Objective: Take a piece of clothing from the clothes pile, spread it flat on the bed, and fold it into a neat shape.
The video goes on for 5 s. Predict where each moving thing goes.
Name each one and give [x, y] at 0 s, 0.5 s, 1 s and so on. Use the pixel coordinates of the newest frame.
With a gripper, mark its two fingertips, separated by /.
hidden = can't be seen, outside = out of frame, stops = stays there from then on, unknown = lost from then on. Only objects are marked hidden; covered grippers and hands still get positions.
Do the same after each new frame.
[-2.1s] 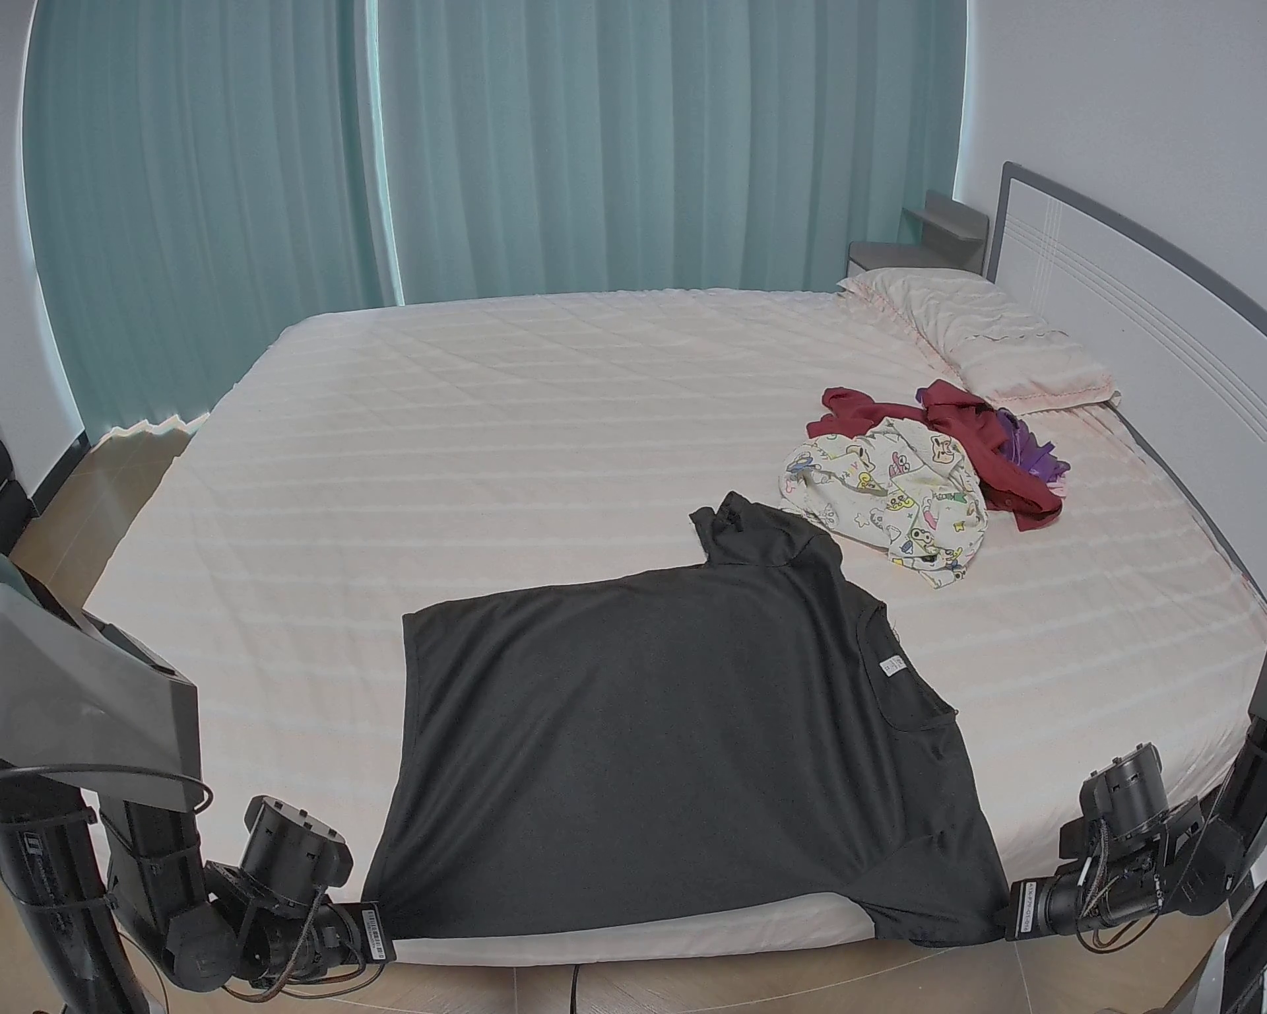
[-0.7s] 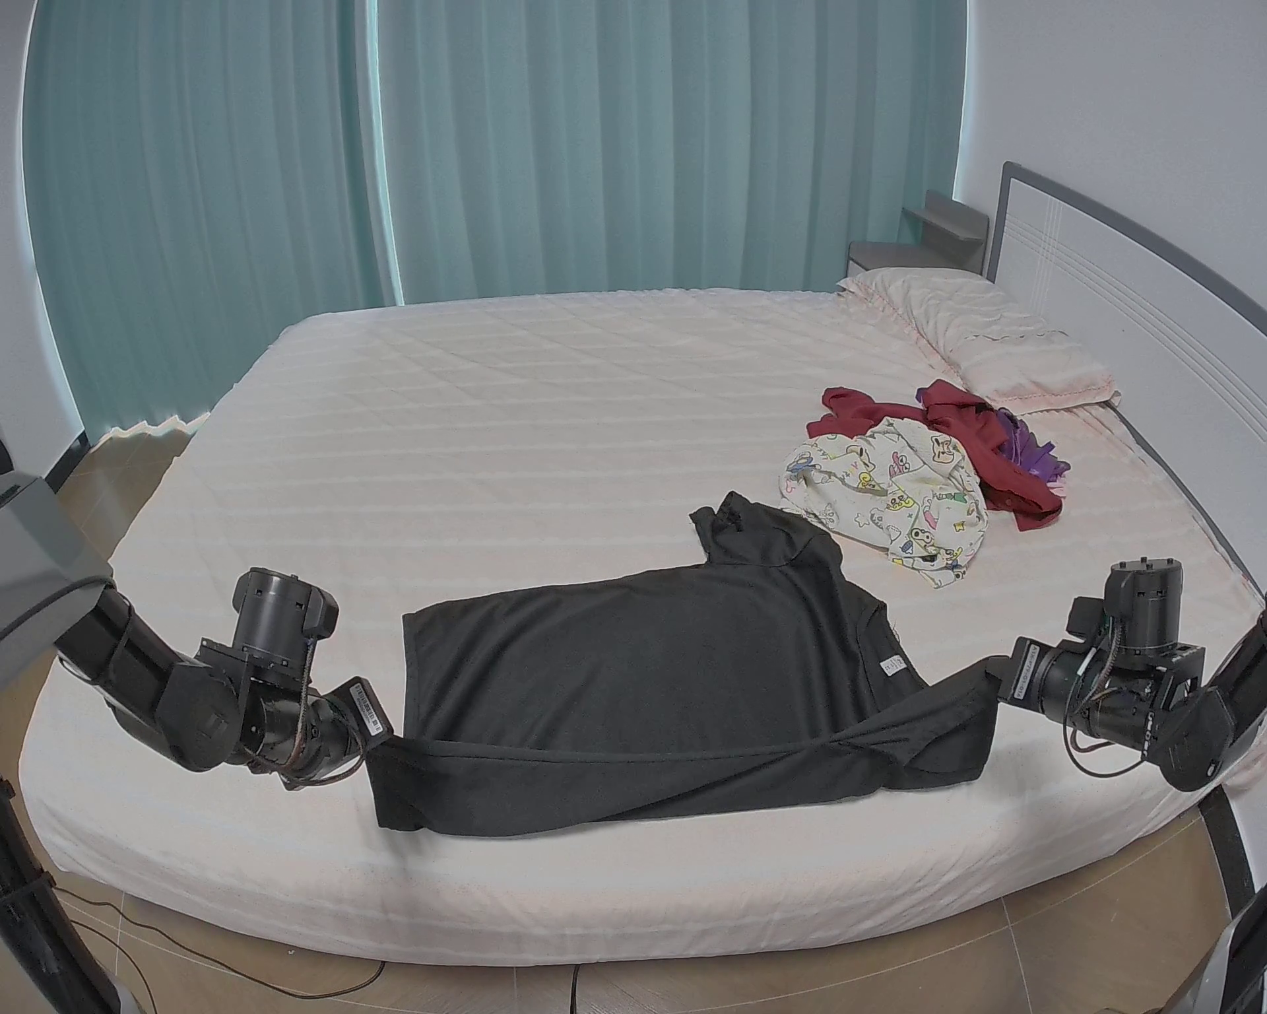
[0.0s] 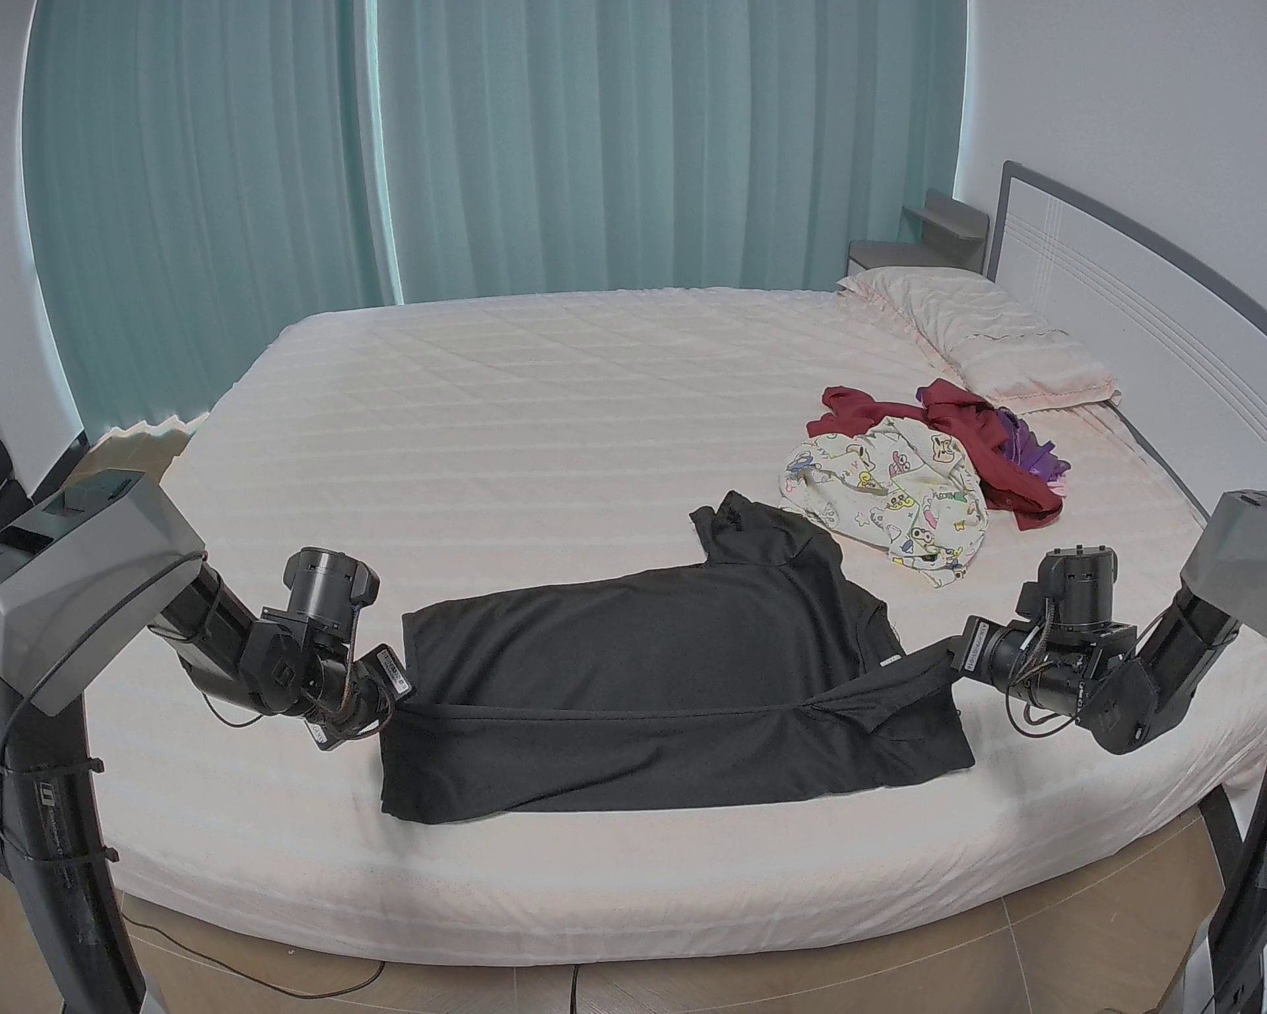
robot's left gripper: [383, 709]/[387, 706] [367, 734]/[371, 731] [337, 814]/[342, 812] [354, 798]/[359, 796] [372, 742]/[377, 740] [386, 730]/[391, 728] [386, 732]/[390, 730] [352, 763]/[423, 722] [360, 777]/[416, 708] [380, 798]/[438, 730] [380, 802]/[438, 734]
robot's right gripper: [954, 643]/[957, 644] [950, 632]/[953, 634] [987, 701]/[990, 703] [993, 706]/[997, 707] [960, 665]/[964, 667] [936, 654]/[939, 655] [922, 644]/[925, 645] [891, 628]/[949, 666] [911, 616]/[953, 683] [890, 628]/[938, 687] [876, 628]/[922, 683]

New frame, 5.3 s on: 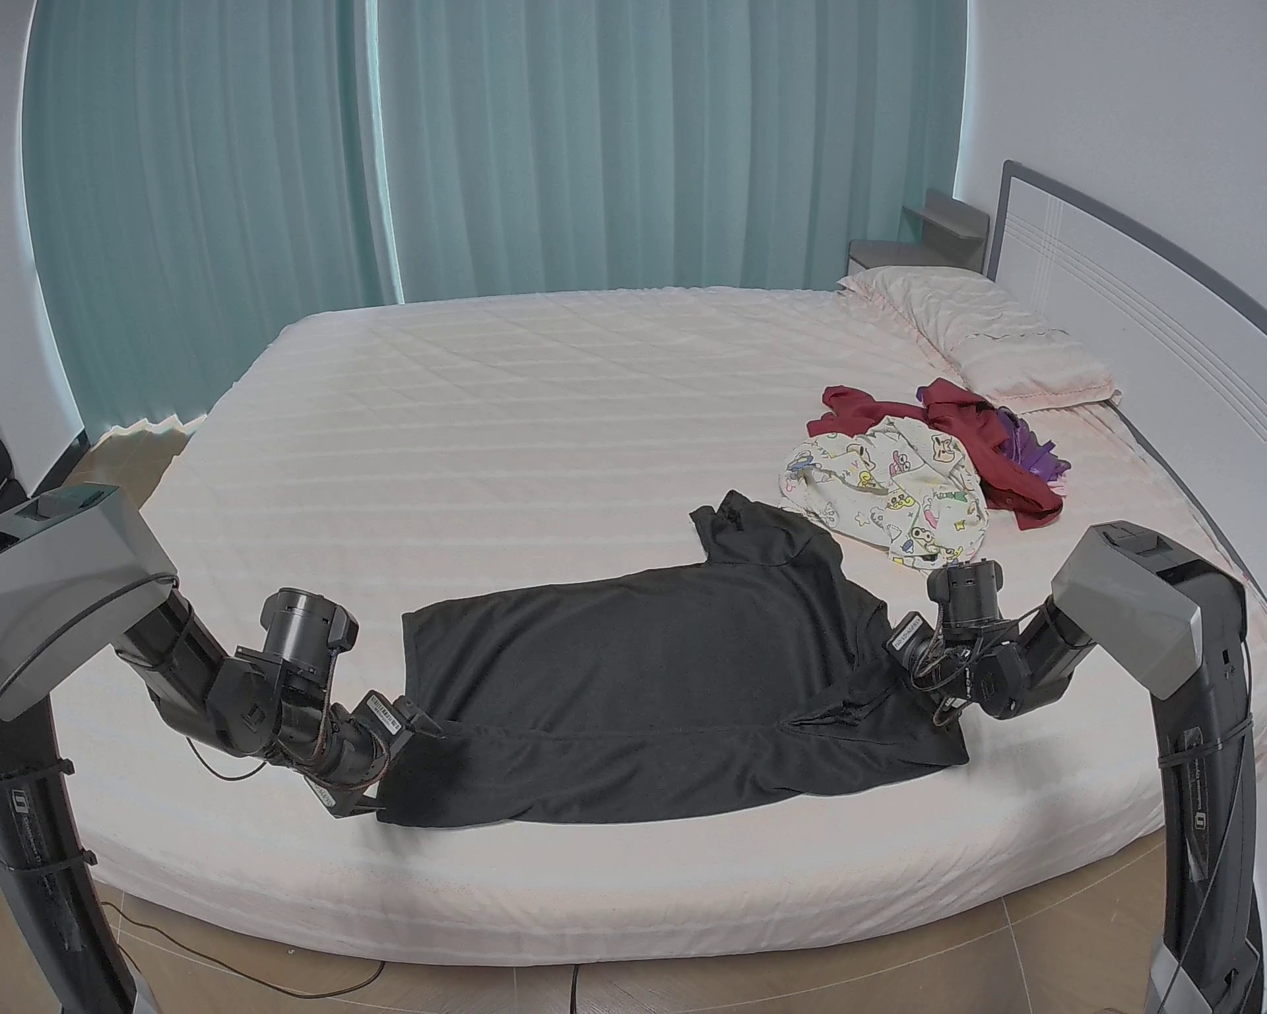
robot's left gripper: [380, 803]/[438, 735] [380, 804]/[438, 736] [379, 805]/[438, 737] [379, 804]/[438, 737] [379, 804]/[438, 737] [379, 805]/[438, 737] [379, 806]/[437, 738] [379, 806]/[437, 738] [379, 806]/[437, 738] [379, 805]/[437, 737] [369, 754]/[430, 692]
robot's right gripper: [893, 648]/[905, 662] [913, 652]/[915, 655] [927, 655]/[930, 658] [929, 638]/[933, 641] [926, 689]/[954, 708] [905, 688]/[976, 734] [878, 690]/[943, 727] [883, 694]/[924, 720] [917, 683]/[920, 685] [899, 664]/[943, 698] [898, 669]/[957, 711]

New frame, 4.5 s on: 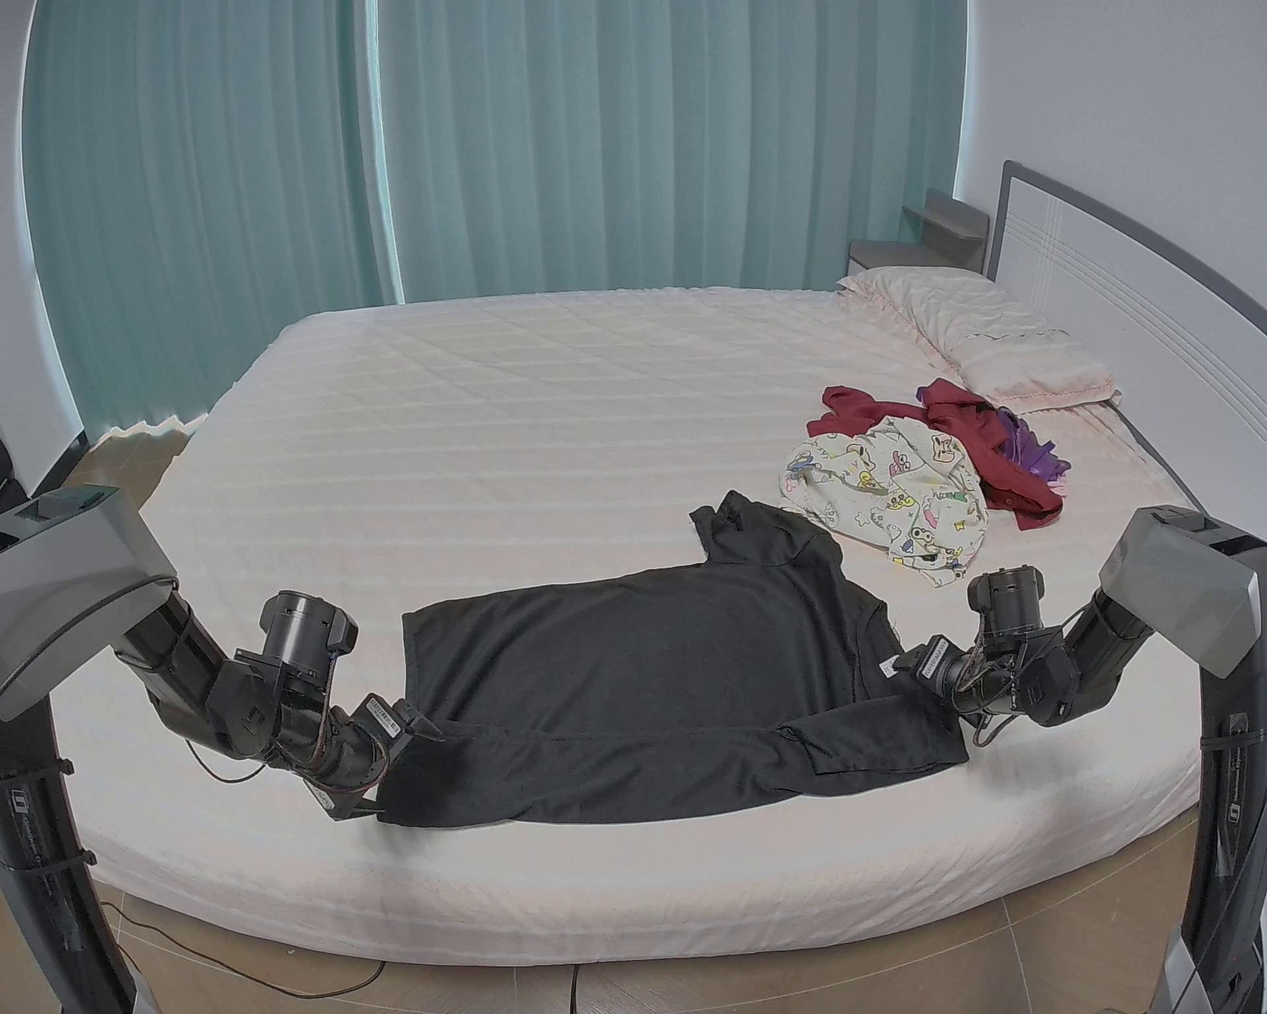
robot's left gripper: [379, 805]/[437, 737] [369, 754]/[430, 692] [391, 729]/[462, 690] [413, 727]/[433, 717] [404, 724]/[408, 721] [392, 723]/[397, 720] [394, 724]/[398, 721] [394, 722]/[398, 720] [393, 725]/[398, 722] [393, 735]/[398, 733] [364, 745]/[433, 707]
robot's right gripper: [899, 664]/[943, 698] [898, 669]/[957, 711] [898, 672]/[958, 709] [895, 678]/[956, 714] [886, 679]/[949, 704] [864, 677]/[925, 695] [882, 684]/[890, 687] [900, 660]/[903, 661] [908, 654]/[911, 655] [898, 659]/[911, 663] [881, 646]/[940, 670]

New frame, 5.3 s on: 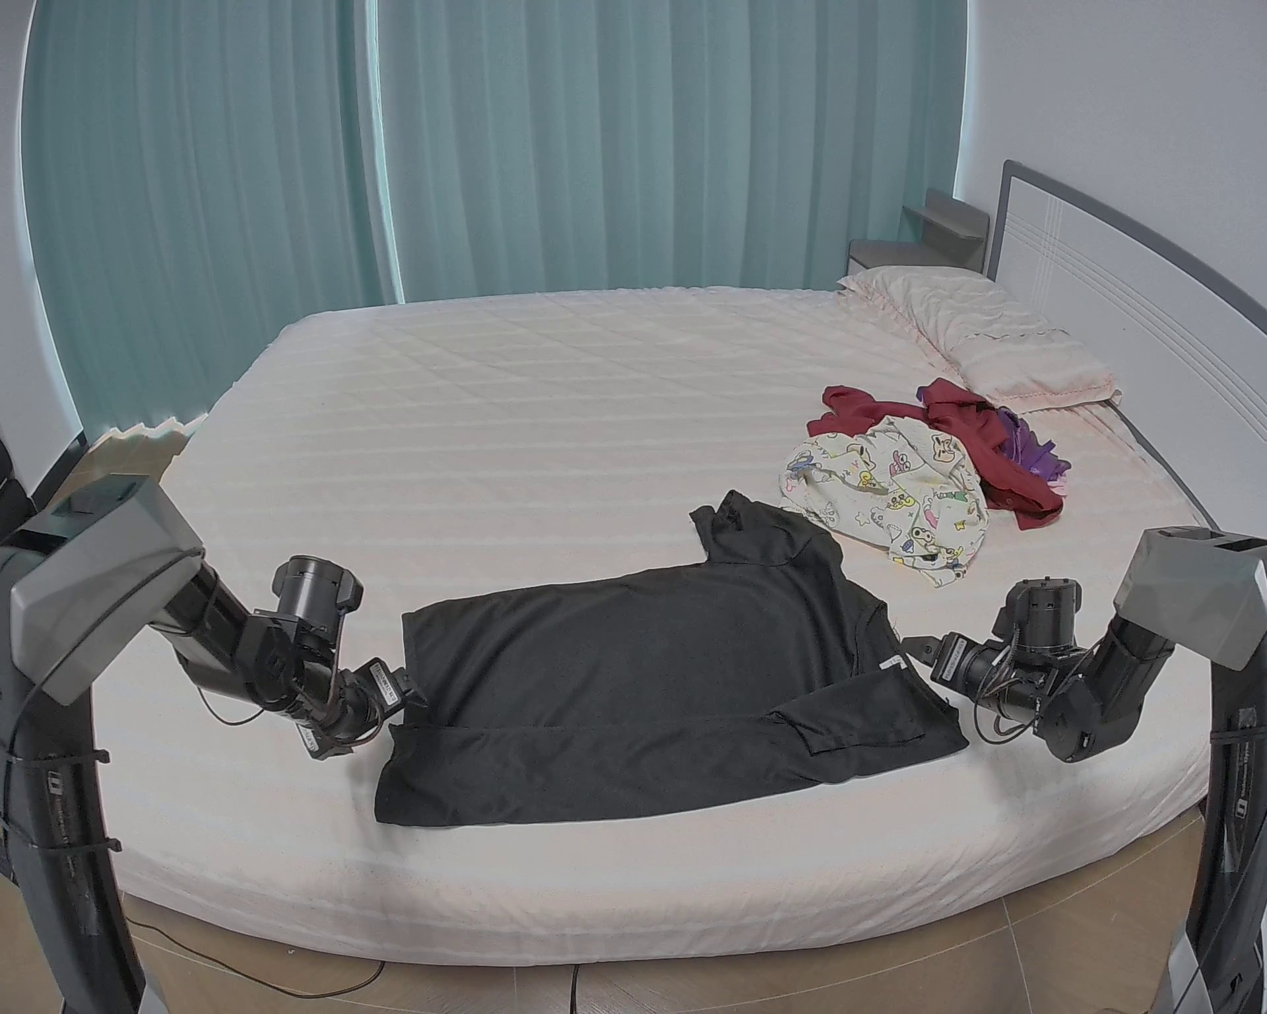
black T-shirt: [667, 685] [667, 693] [673, 732] [678, 771] [670, 781] [660, 785] stops
robot's left gripper: [352, 747]/[422, 703] [339, 779]/[404, 718] [339, 776]/[404, 715] [344, 777]/[407, 712] [348, 761]/[410, 696] [337, 707]/[402, 662] [348, 712]/[411, 675] [383, 682]/[389, 679] [368, 681]/[371, 678] [354, 707]/[412, 678] [359, 711]/[415, 692]
robot's right gripper: [906, 643]/[965, 672] [932, 647]/[991, 683] [927, 657]/[987, 692] [916, 664]/[977, 697] [909, 669]/[970, 701] [896, 664]/[957, 695] [874, 657]/[936, 687] [844, 621]/[906, 652] [816, 612]/[878, 638] [805, 623]/[868, 648] [802, 621]/[864, 646]

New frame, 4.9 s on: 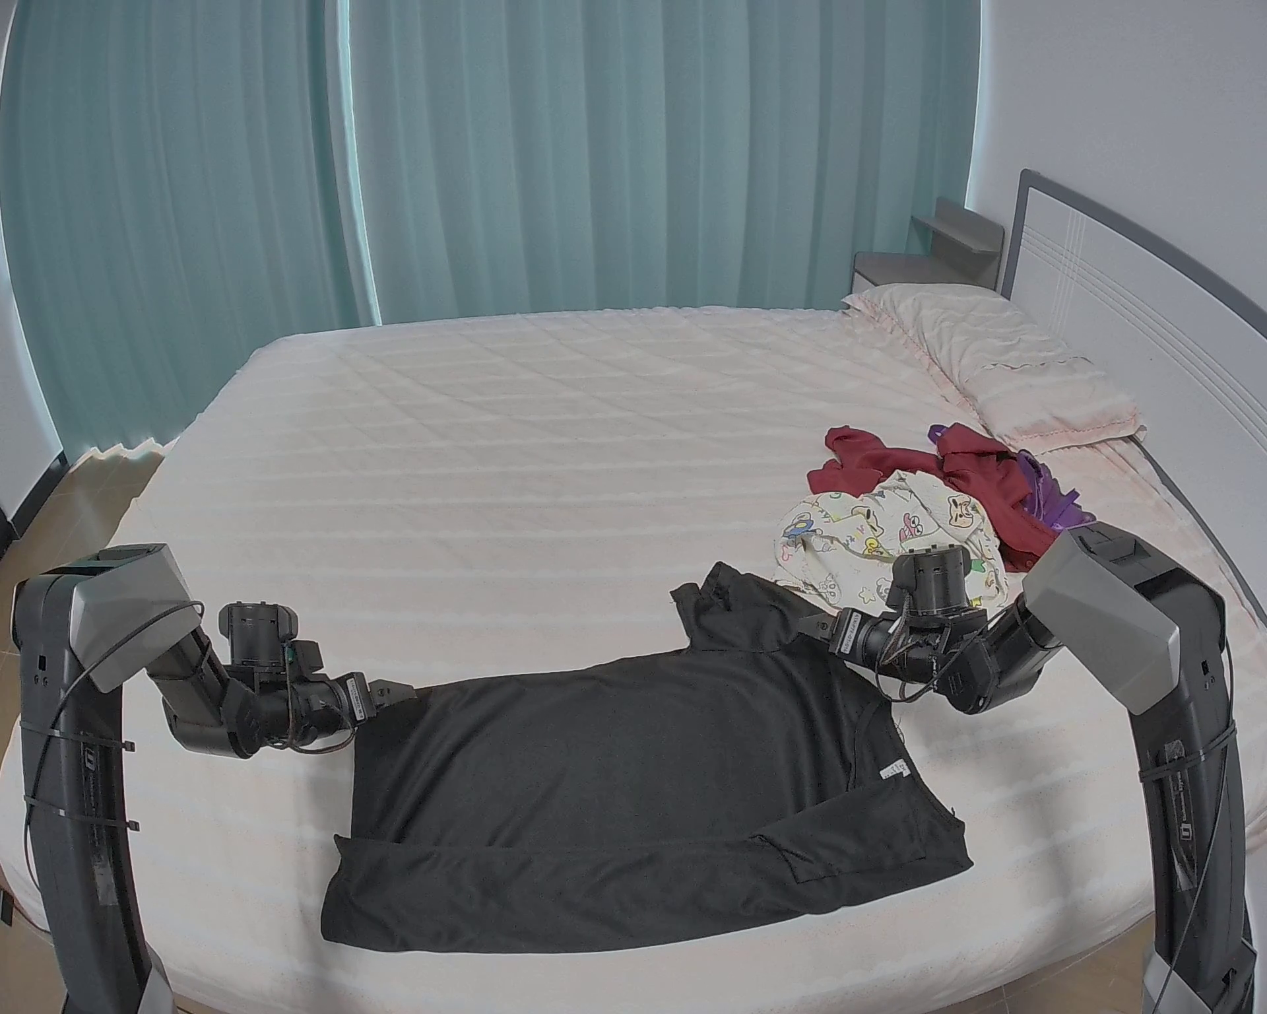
black T-shirt: [651, 788] [651, 788] [651, 787] [651, 779] [650, 779] [646, 777] [645, 778] [645, 784] [645, 796] [647, 822] [647, 831]
robot's left gripper: [354, 713]/[412, 693] [381, 690]/[384, 688] [372, 692]/[375, 690] [358, 678]/[361, 676] [351, 677]/[354, 675] [341, 663]/[344, 661] [342, 664]/[345, 663] [340, 673]/[344, 672] [333, 683]/[336, 682] [327, 738]/[331, 737] [332, 794]/[338, 793]
robot's right gripper: [804, 624]/[866, 648] [799, 610]/[860, 635] [819, 615]/[830, 621] [844, 586]/[848, 588] [853, 610]/[856, 611] [870, 595]/[874, 596] [875, 604]/[879, 605] [877, 612]/[881, 614] [888, 632]/[892, 633] [898, 690]/[902, 691] [898, 739]/[908, 740]

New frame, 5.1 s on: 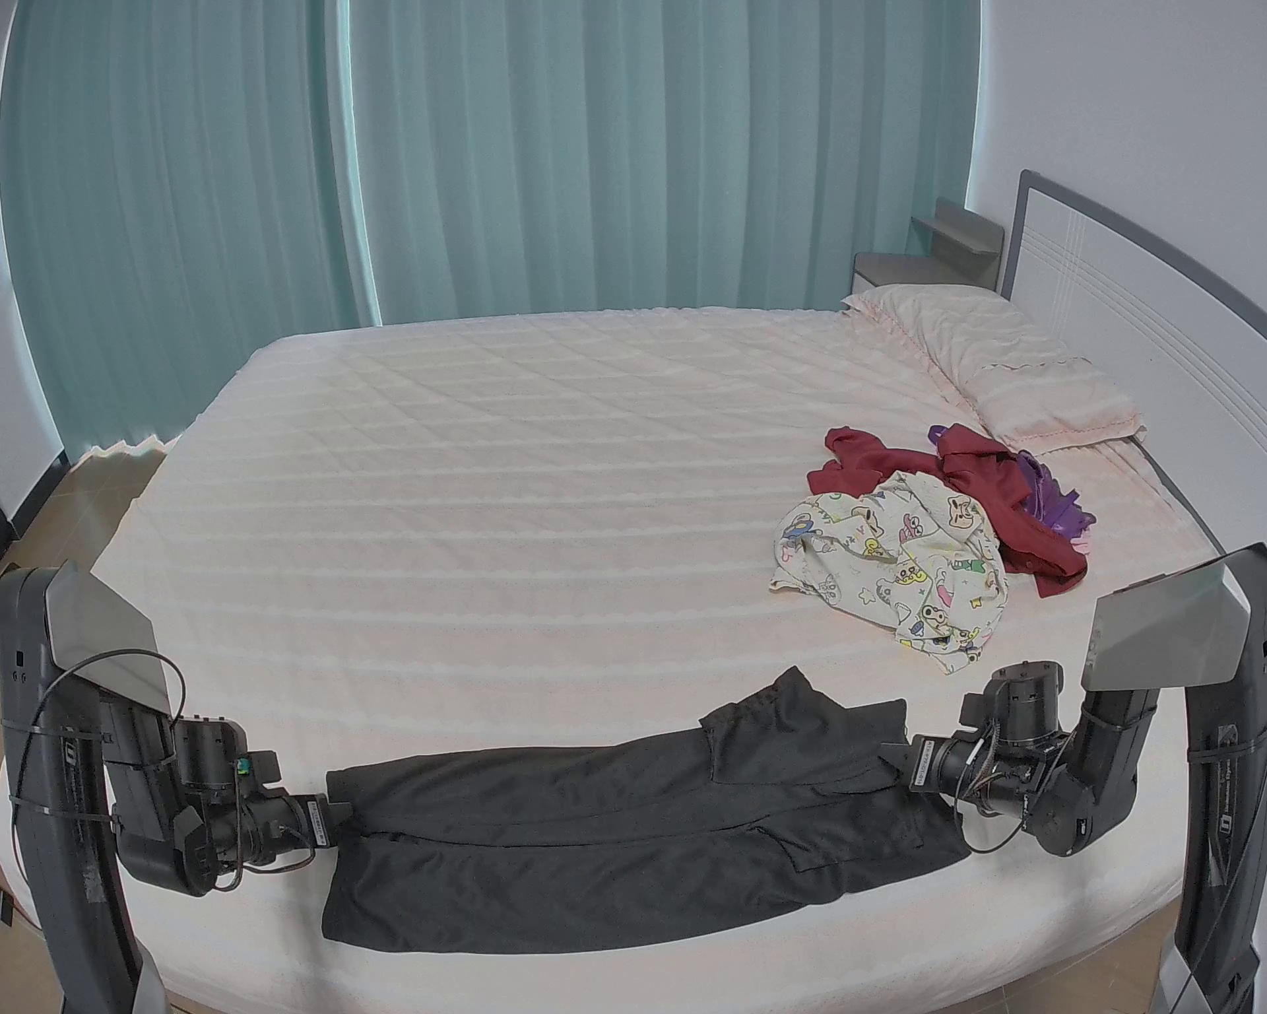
robot's left gripper: [327, 807]/[346, 806] [288, 817]/[349, 798] [315, 795]/[356, 745] [319, 799]/[361, 751] [318, 801]/[361, 753] [318, 802]/[361, 754] [318, 805]/[363, 760] [318, 809]/[364, 765] [318, 809]/[365, 765] [303, 793]/[353, 749] [306, 829]/[362, 790]
robot's right gripper: [887, 745]/[919, 748] [881, 719]/[947, 732] [833, 703]/[895, 716] [848, 727]/[861, 729] [882, 751]/[885, 751] [880, 784]/[913, 784] [843, 721]/[907, 729] [841, 724]/[845, 725] [860, 724]/[863, 725] [841, 702]/[903, 724] [862, 699]/[924, 723]

